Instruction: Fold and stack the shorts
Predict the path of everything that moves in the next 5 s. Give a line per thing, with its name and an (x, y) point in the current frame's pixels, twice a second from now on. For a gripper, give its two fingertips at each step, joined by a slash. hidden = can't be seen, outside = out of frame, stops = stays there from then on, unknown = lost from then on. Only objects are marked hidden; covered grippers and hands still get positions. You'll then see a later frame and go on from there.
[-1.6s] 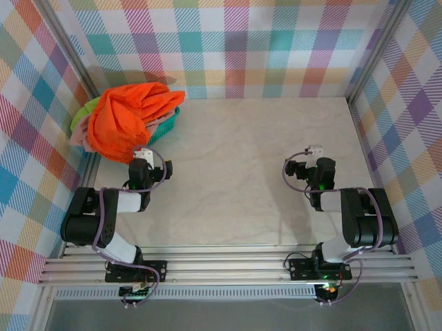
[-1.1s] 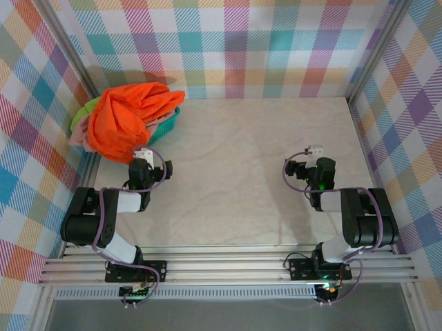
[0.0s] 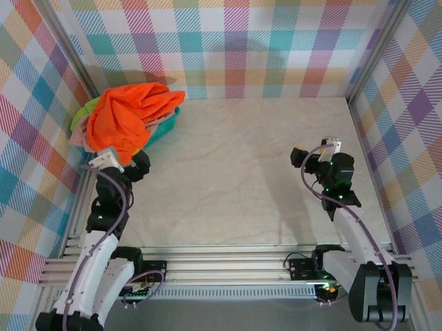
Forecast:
orange shorts: (129, 119) (129, 119) (130, 119) (138, 117) (175, 124) (205, 145) (233, 170) stops
robot's left gripper: (115, 162)/(139, 151) (111, 120)/(138, 111) (118, 132)/(130, 129) (118, 112)/(119, 112) (171, 74)/(171, 74) (224, 110)/(249, 113) (176, 154)/(198, 149) (187, 165)/(202, 157) (193, 169)/(199, 165) (197, 167)/(197, 166) (192, 154)/(192, 154)
robot's right gripper: (297, 148)/(319, 150) (288, 148)/(307, 151) (284, 154)/(302, 156) (284, 154)/(302, 156) (285, 151)/(303, 152) (287, 151)/(306, 151) (270, 166)/(288, 170) (278, 174)/(292, 185) (279, 187)/(287, 198) (279, 189)/(283, 194) (284, 176)/(285, 176)

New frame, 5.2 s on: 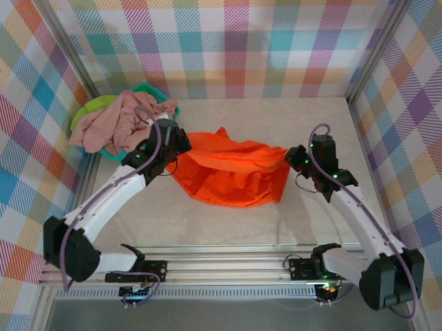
orange shorts: (229, 168) (227, 152) (227, 148) (234, 153) (252, 168) stops
robot's left gripper: (184, 138)/(184, 137) (160, 102)/(161, 102) (129, 63)/(130, 63) (190, 61)/(190, 61) (214, 97)/(227, 94) (198, 107)/(222, 101) (200, 175)/(221, 168) (203, 187)/(224, 179) (198, 197)/(219, 188) (188, 127)/(206, 118) (198, 139)/(211, 133)
robot's right gripper: (289, 154)/(289, 154) (297, 128)/(298, 128) (310, 115)/(310, 115) (306, 117)/(306, 117) (301, 116)/(308, 121) (287, 105)/(300, 117) (239, 120)/(251, 129) (252, 117)/(262, 128) (263, 114)/(271, 126) (265, 110)/(272, 123) (270, 98)/(279, 111)

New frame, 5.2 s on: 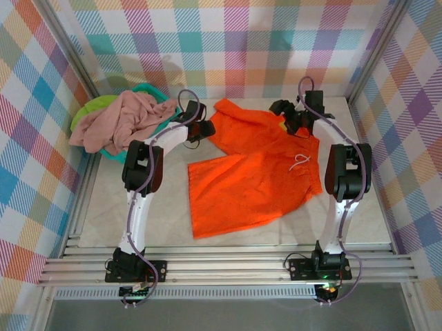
orange shorts: (254, 170) (254, 170) (250, 171) (243, 172) (243, 172) (243, 172) (243, 172) (243, 171) (242, 168) stops
robot's left gripper: (198, 136)/(210, 131) (204, 132)/(204, 132) (189, 141)/(189, 141) (174, 155)/(191, 147) (182, 217)/(200, 212) (189, 233)/(202, 229) (190, 239)/(200, 236) (195, 239)/(195, 239) (188, 219)/(188, 219) stops
robot's right gripper: (270, 110)/(279, 123) (269, 114)/(279, 127) (269, 109)/(278, 122) (277, 118)/(288, 130) (302, 154)/(314, 167) (308, 159)/(319, 173) (307, 162)/(319, 177) (308, 165)/(319, 179) (310, 175)/(320, 187) (306, 184)/(313, 195) (306, 185)/(310, 191)

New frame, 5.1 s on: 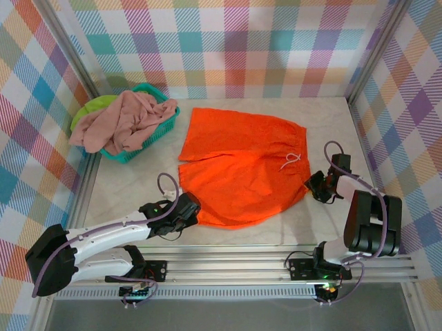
orange shorts: (242, 168) (240, 160) (238, 155) (240, 160) (248, 158) (251, 157) stops
robot's left gripper: (189, 215)/(190, 215) (175, 194)/(175, 194) (151, 169)/(151, 169) (172, 136)/(172, 136) (196, 114)/(196, 114) (196, 109)/(213, 103) (212, 134)/(232, 126) (214, 138)/(232, 129) (210, 121)/(227, 111) (206, 122)/(224, 113) (216, 158)/(234, 150)
robot's right gripper: (306, 186)/(309, 190) (311, 177)/(311, 178) (313, 169)/(313, 170) (316, 161)/(317, 162) (316, 155)/(317, 156) (320, 130)/(329, 146) (281, 129)/(293, 143) (280, 143)/(293, 156) (279, 149)/(293, 162) (282, 128)/(294, 143) (291, 125)/(302, 140)

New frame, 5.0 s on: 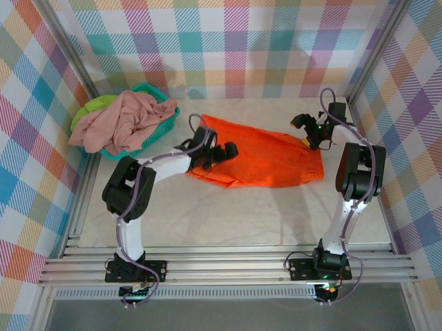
orange shorts: (250, 154) (248, 158) (241, 165) (241, 165) (242, 165) (242, 165) (240, 165) (238, 165) (237, 168) stops
robot's left gripper: (216, 160)/(234, 151) (208, 174)/(225, 166) (198, 182)/(216, 172) (199, 172)/(218, 163) (195, 187)/(215, 179) (197, 184)/(216, 176) (196, 184)/(215, 176) (182, 178)/(202, 169) (177, 181)/(197, 172) (208, 163)/(229, 157) (269, 165)/(288, 162)
robot's right gripper: (291, 125)/(302, 140) (291, 127)/(302, 142) (292, 121)/(303, 136) (308, 148)/(323, 164) (301, 160)/(313, 174) (297, 163)/(306, 175) (300, 170)/(300, 170) (296, 157)/(297, 157) (298, 158)/(299, 158) (297, 170)/(312, 178) (308, 168)/(319, 181)

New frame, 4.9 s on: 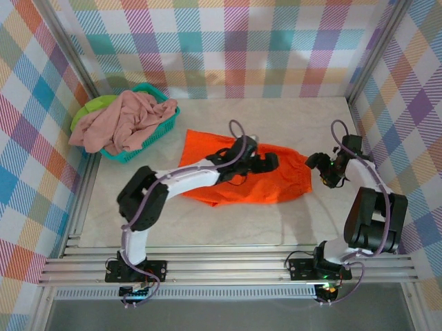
orange shorts: (240, 170) (240, 170) (239, 170) (238, 170) (238, 170) (235, 171) (246, 171) (280, 177) (274, 184) (267, 186) (266, 187)
robot's left gripper: (254, 165)/(275, 162) (273, 177)/(292, 173) (268, 180)/(287, 175) (268, 179)/(287, 175) (268, 179)/(287, 175) (252, 176)/(272, 170) (222, 164)/(243, 159) (204, 167)/(226, 162) (195, 175)/(217, 169) (189, 181)/(211, 173) (187, 178)/(208, 169)
robot's right gripper: (308, 165)/(321, 178) (306, 166)/(315, 180) (302, 169)/(311, 183) (299, 168)/(306, 182) (297, 171)/(300, 178) (298, 174)/(299, 175) (304, 156)/(305, 156) (323, 138)/(325, 138) (292, 148)/(293, 148) (264, 168)/(266, 166) (227, 174)/(240, 180)

